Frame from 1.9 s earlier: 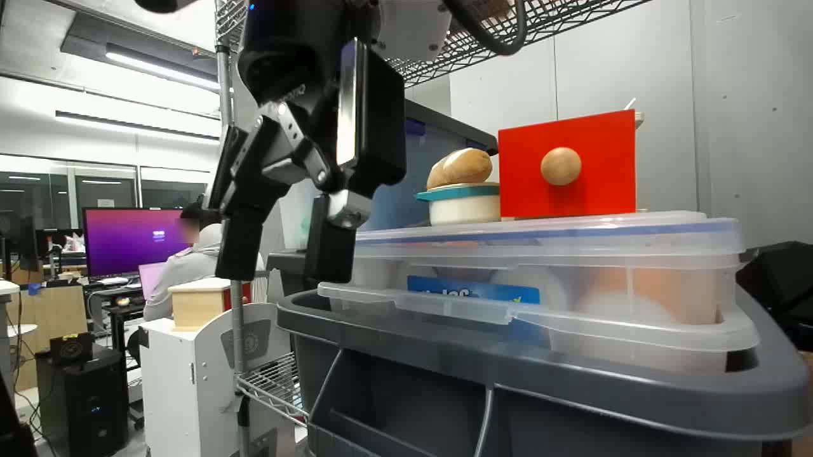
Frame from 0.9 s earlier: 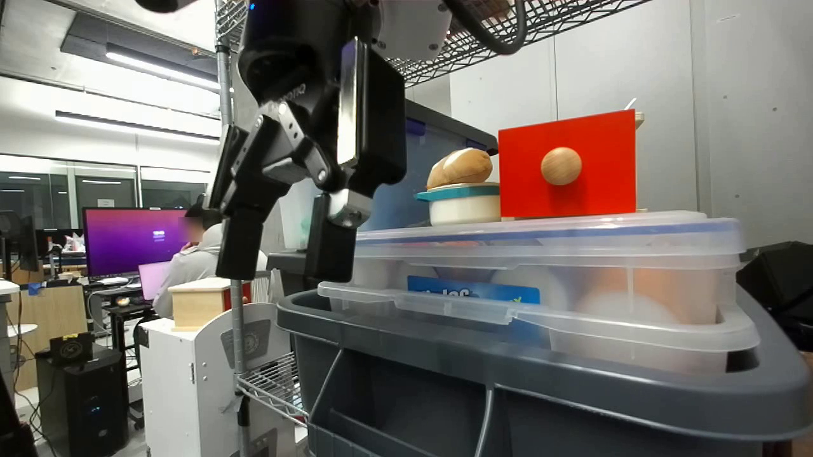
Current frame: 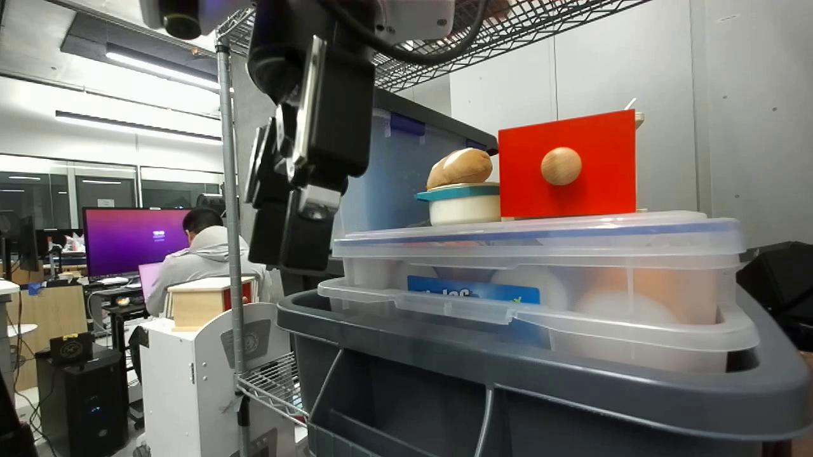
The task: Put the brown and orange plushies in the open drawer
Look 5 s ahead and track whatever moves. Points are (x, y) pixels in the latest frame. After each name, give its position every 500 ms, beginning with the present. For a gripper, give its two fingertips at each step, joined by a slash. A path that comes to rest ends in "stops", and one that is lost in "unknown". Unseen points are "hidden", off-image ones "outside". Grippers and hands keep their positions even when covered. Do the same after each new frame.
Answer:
gripper: (304, 273)/(265, 268) (303, 273)/(276, 267) (309, 272)/(273, 266) (339, 221)/(286, 227) (367, 152)/(304, 173) (392, 149)/(328, 164) (425, 148)/(362, 159) (459, 148)/(398, 159) (461, 151)/(405, 160) (464, 149)/(411, 158) (475, 152)/(422, 160)

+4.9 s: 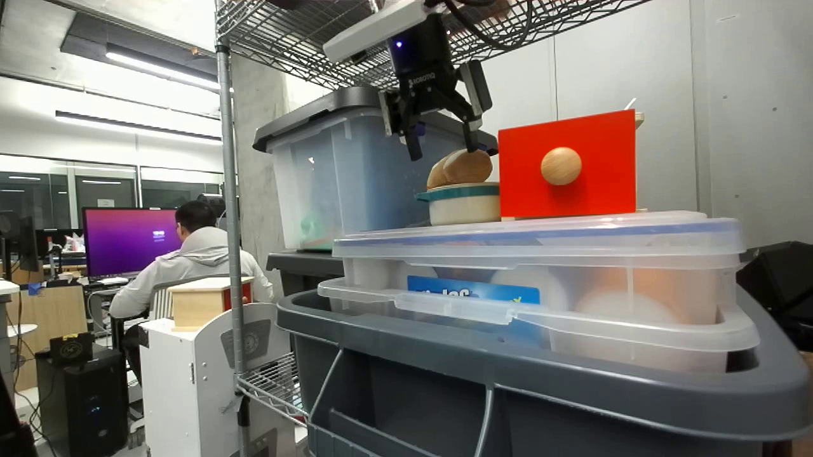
brown plushie: (460, 170) (460, 170) (461, 170) (463, 169) (464, 169) (465, 168) (466, 168) (466, 165) (465, 156) (463, 128) (460, 120)
gripper: (472, 151)/(420, 160) (479, 147)/(428, 156) (482, 138)/(431, 147) (490, 160)/(437, 169) (497, 165)/(444, 175) (496, 160)/(445, 171) (481, 167)/(458, 172) (472, 167)/(466, 168) (472, 156)/(466, 157) (469, 122)/(462, 123) (467, 116)/(461, 118)

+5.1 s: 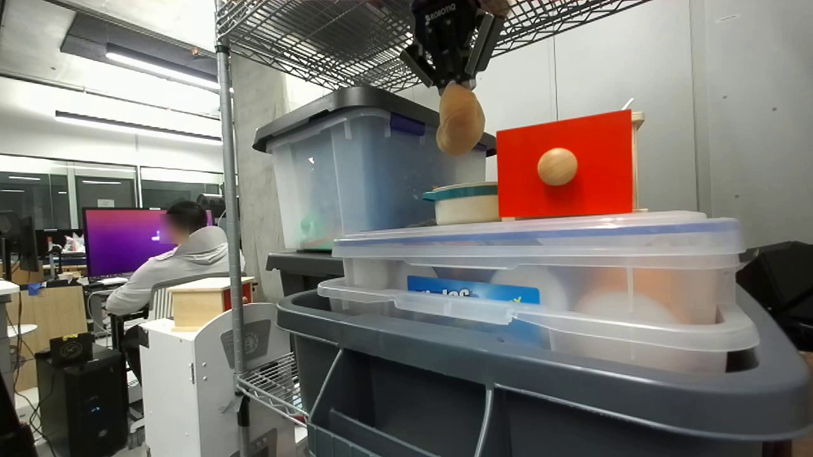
brown plushie: (460, 119) (460, 85) (465, 49) (474, 36) (484, 28) (504, 27) (506, 33) (506, 38) (542, 31) (570, 33) (571, 48)
gripper: (467, 115)/(460, 116) (464, 86)/(457, 88) (472, 37)/(464, 41) (482, 25)/(474, 29) (492, 11)/(484, 17) (514, 9)/(508, 14) (511, 27)/(506, 31) (510, 28)/(503, 33) (549, 7)/(540, 14) (582, 12)/(571, 20) (580, 29)/(569, 36)

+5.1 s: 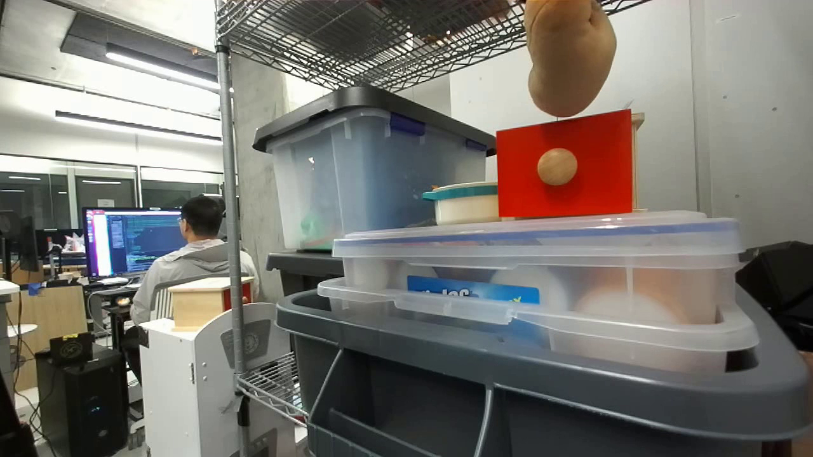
brown plushie: (570, 49) (570, 53) (571, 55) (568, 61) (566, 65) (566, 67) (566, 70) (566, 71) (564, 72) (569, 70) (750, 374)
gripper: (580, 31)/(569, 38) (581, 38)/(570, 44) (585, 45)/(574, 51) (577, 50)/(567, 56) (574, 61)/(564, 67) (575, 67)/(565, 73) (577, 67)/(567, 72) (577, 67)/(567, 72) (583, 63)/(561, 75) (610, 39)/(539, 79) (619, 25)/(532, 77)

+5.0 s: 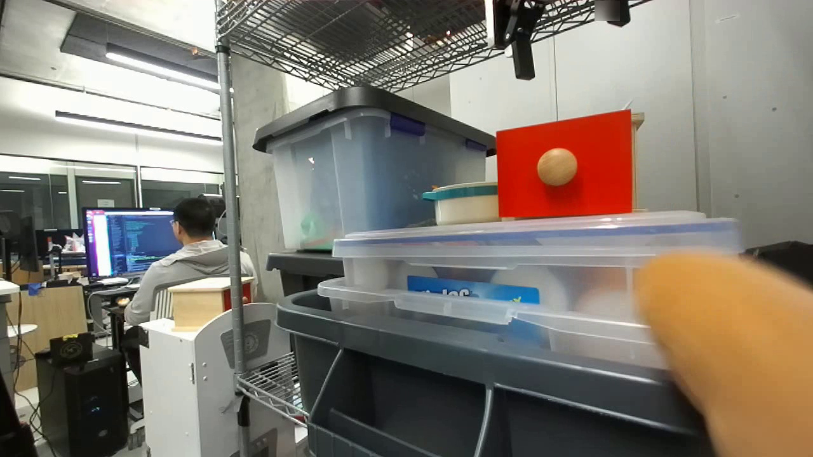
gripper: (619, 25)/(532, 77) (619, 24)/(532, 77) (618, 24)/(532, 77) (598, 30)/(517, 81) (549, 67)/(477, 108) (515, 94)/(449, 127) (492, 111)/(432, 135) (481, 129)/(424, 142) (473, 134)/(418, 145) (470, 149)/(418, 157) (472, 160)/(422, 166)

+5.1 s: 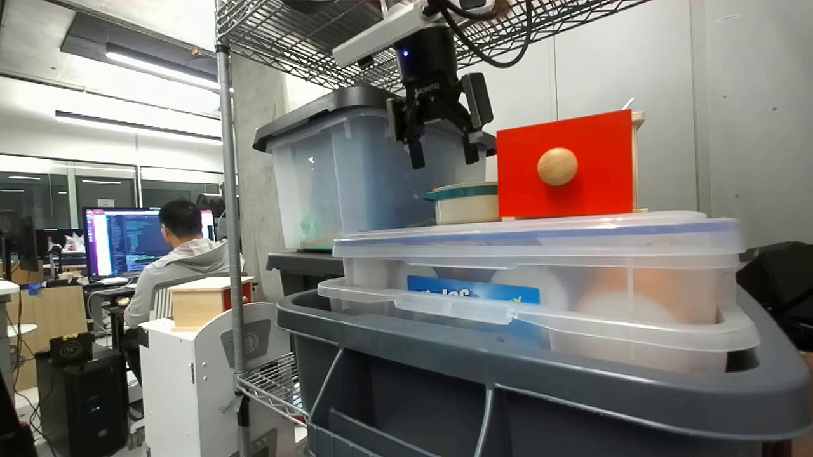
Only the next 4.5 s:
gripper: (471, 163)/(422, 169) (471, 161)/(423, 166) (477, 167)/(430, 171) (483, 172)/(436, 176) (486, 176)/(440, 179) (486, 181)/(440, 183) (487, 185)/(444, 187) (483, 193)/(454, 194) (470, 195)/(467, 195) (470, 188)/(469, 188)

